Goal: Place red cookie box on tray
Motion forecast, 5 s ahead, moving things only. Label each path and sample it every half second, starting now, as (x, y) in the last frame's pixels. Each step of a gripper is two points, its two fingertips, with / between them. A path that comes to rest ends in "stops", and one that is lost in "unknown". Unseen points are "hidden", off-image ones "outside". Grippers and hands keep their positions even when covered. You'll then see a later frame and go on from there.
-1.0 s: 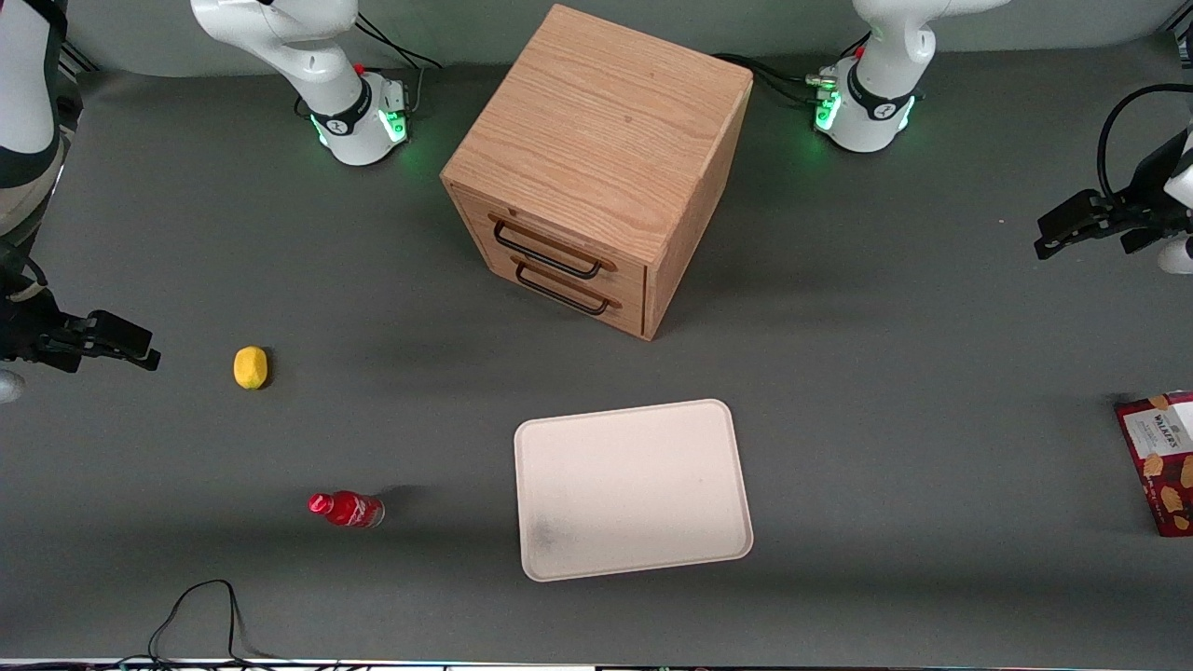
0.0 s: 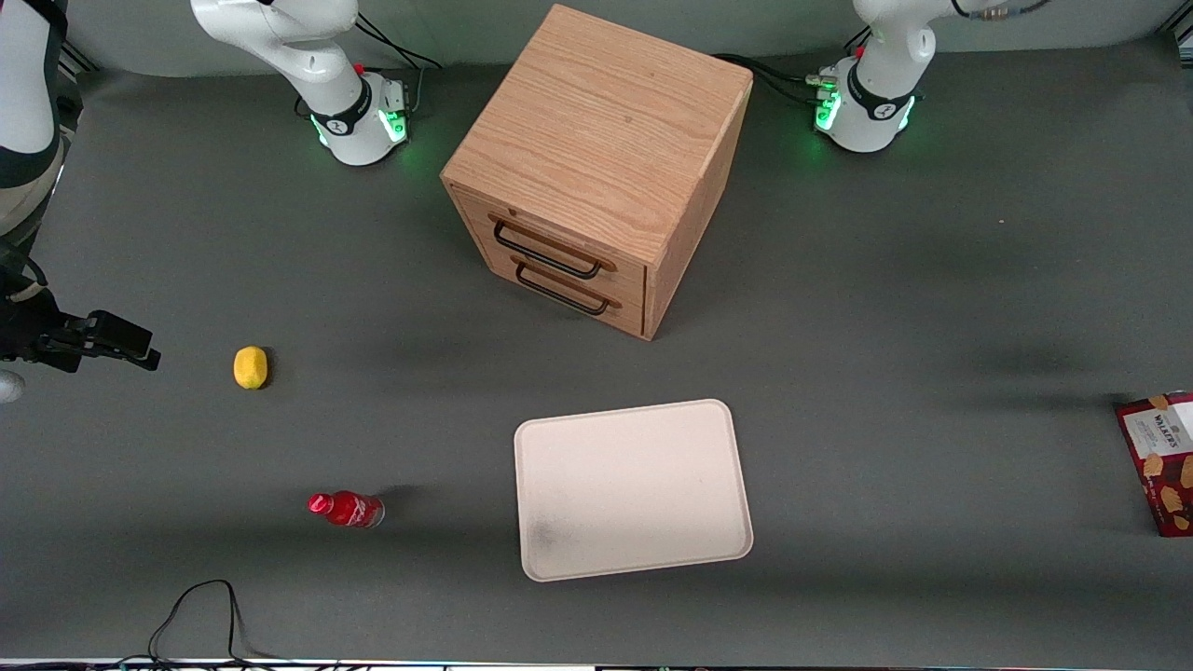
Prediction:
red cookie box: (1174, 460) (1174, 460) (1174, 460) (1173, 465) (1141, 465) (1019, 440) (843, 440) (749, 450) (728, 456) stops
gripper: outside (1163, 425)/outside (1149, 436)/outside (1159, 460)/(1171, 461) (1131, 454)/(1139, 455) (1005, 422)/(1011, 420) (814, 423)/(821, 420) (731, 441)/(737, 439) (721, 455)/(737, 453) (710, 477)/(766, 467) (842, 449)/(904, 425)

